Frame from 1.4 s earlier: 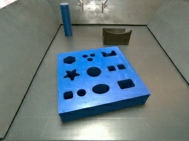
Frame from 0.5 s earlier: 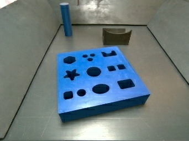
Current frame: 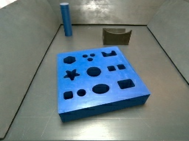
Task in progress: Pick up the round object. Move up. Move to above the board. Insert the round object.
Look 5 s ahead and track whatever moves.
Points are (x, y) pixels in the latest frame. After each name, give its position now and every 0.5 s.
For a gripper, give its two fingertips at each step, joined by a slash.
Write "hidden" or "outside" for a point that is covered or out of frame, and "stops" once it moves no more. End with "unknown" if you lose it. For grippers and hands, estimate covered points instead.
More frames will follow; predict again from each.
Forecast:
blue cylinder peg: (66, 20) (66, 20) (66, 20) (66, 20) (66, 20) (66, 19) (66, 19) (66, 18) (65, 18) stops
gripper: outside outside (79, 1)/outside (75, 7)/(58, 6) (74, 11)/(57, 11) (69, 13)/(61, 13) stops

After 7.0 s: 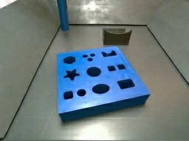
blue cylinder peg: (63, 14) (62, 9) (61, 3) hidden hidden hidden hidden (88, 4) (92, 11) (98, 24) (99, 34)
gripper: (67, 7)/(60, 7) outside outside outside outside outside outside outside outside (110, 5)/(92, 7) (108, 23)/(92, 24)

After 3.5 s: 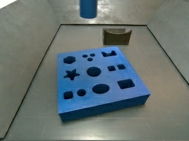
blue cylinder peg: (88, 4) (92, 11) (98, 24) (99, 34) (92, 38) (92, 44) (91, 44) (90, 45) (91, 48) (89, 51) (87, 55)
blue board with shaped holes: (100, 82) (100, 82) (100, 82) (100, 82) (100, 82) (100, 82) (100, 82) (100, 82) (100, 82) (98, 81) (94, 81)
gripper: outside outside (110, 5)/(92, 7) (108, 23)/(92, 24) (98, 24)/(82, 25) (99, 34)/(85, 35) (95, 35)/(80, 35) (100, 36)/(85, 36) (100, 41)/(85, 40) (98, 45)/(84, 43) (94, 52)/(82, 48)

